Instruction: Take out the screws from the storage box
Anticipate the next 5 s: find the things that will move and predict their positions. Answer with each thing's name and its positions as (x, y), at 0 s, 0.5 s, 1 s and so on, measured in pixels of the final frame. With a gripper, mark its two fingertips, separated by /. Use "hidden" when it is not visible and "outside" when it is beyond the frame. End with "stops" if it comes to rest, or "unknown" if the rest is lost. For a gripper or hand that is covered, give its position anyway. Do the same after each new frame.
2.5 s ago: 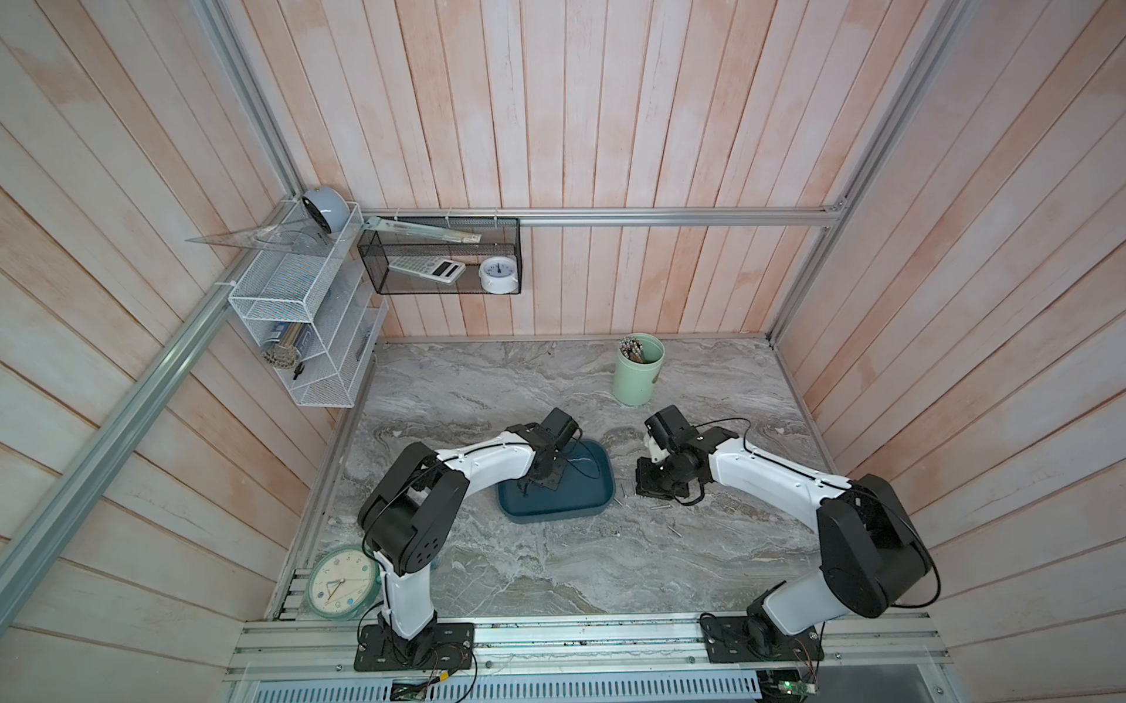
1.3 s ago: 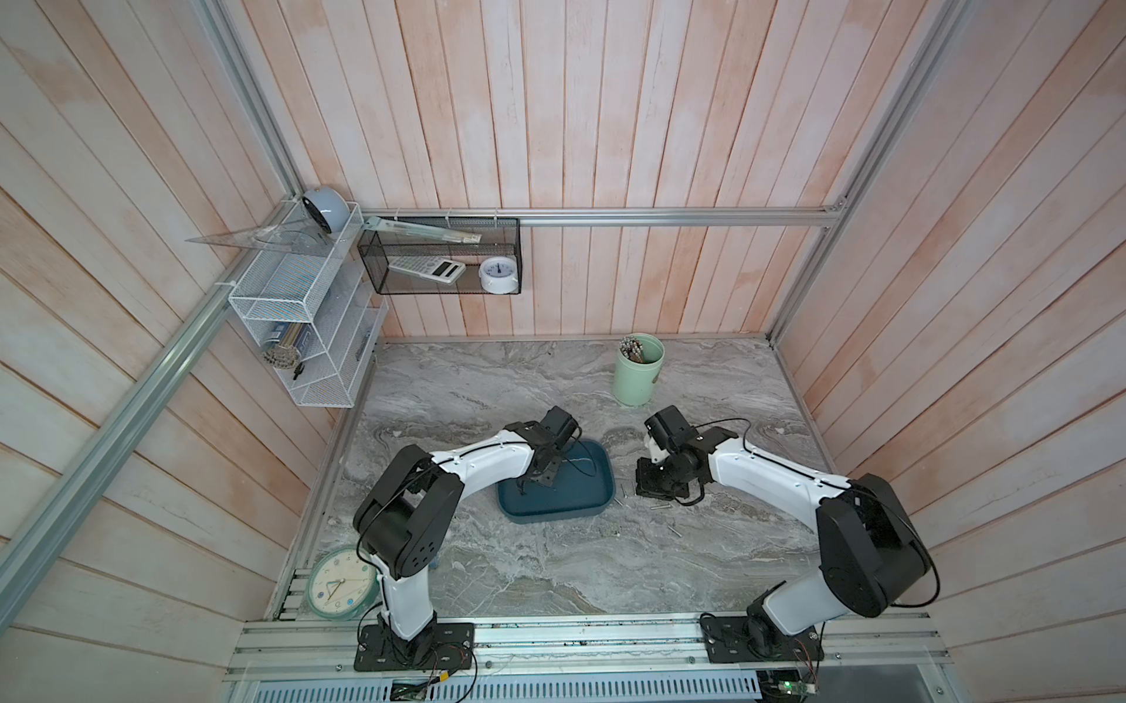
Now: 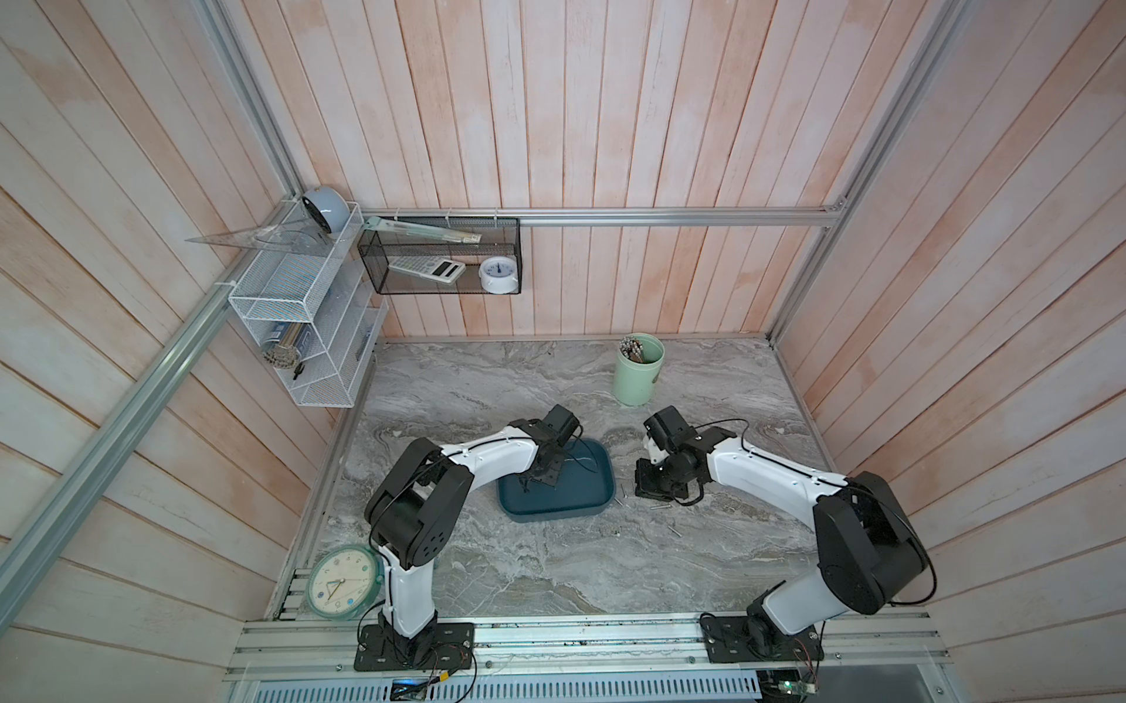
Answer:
robot's left gripper: (536, 470)/(538, 470) (556, 444)/(559, 445) (623, 450)/(625, 450) (631, 474)/(634, 475) (627, 485)/(629, 486) (630, 481)/(635, 483) (628, 465)/(646, 470) (511, 416)/(545, 414) (462, 462)/(496, 461) (460, 458)/(494, 458) (447, 449)/(482, 448)
robot's right gripper: (636, 493)/(643, 495) (640, 490)/(647, 492) (702, 475)/(715, 482) (714, 479)/(729, 486) (715, 484)/(730, 492) (713, 488)/(728, 495) (704, 488)/(723, 498) (651, 479)/(680, 487) (597, 448)/(623, 450) (586, 459)/(603, 457) (587, 465)/(590, 464)

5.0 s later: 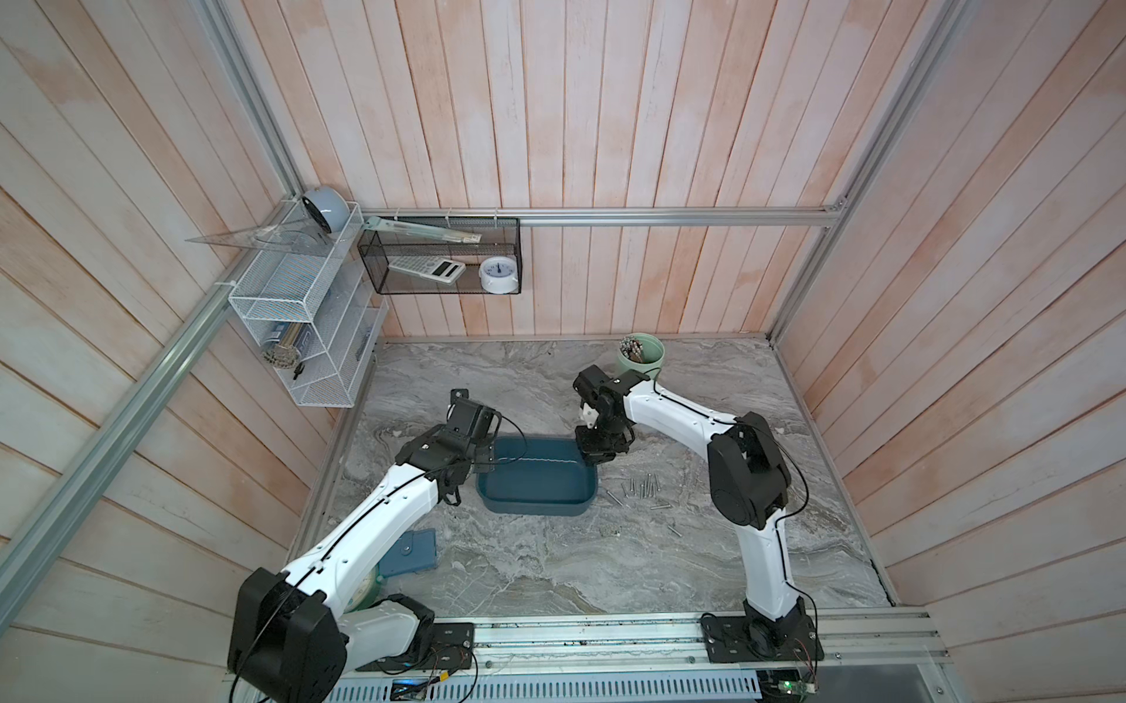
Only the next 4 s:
robot's left gripper: (447, 449)/(482, 448) (429, 438)/(467, 433) (436, 441)/(473, 437) (421, 437)/(470, 428) (411, 438)/(460, 427) (374, 445)/(417, 424) (370, 462)/(411, 439) (387, 447)/(429, 431) (389, 440)/(431, 424)
robot's right gripper: (587, 465)/(590, 464) (591, 476)/(594, 476) (592, 478)/(604, 477) (615, 438)/(633, 439) (698, 438)/(741, 451) (732, 438)/(780, 455) (730, 445)/(777, 457) (728, 433)/(773, 444) (718, 431)/(761, 438)

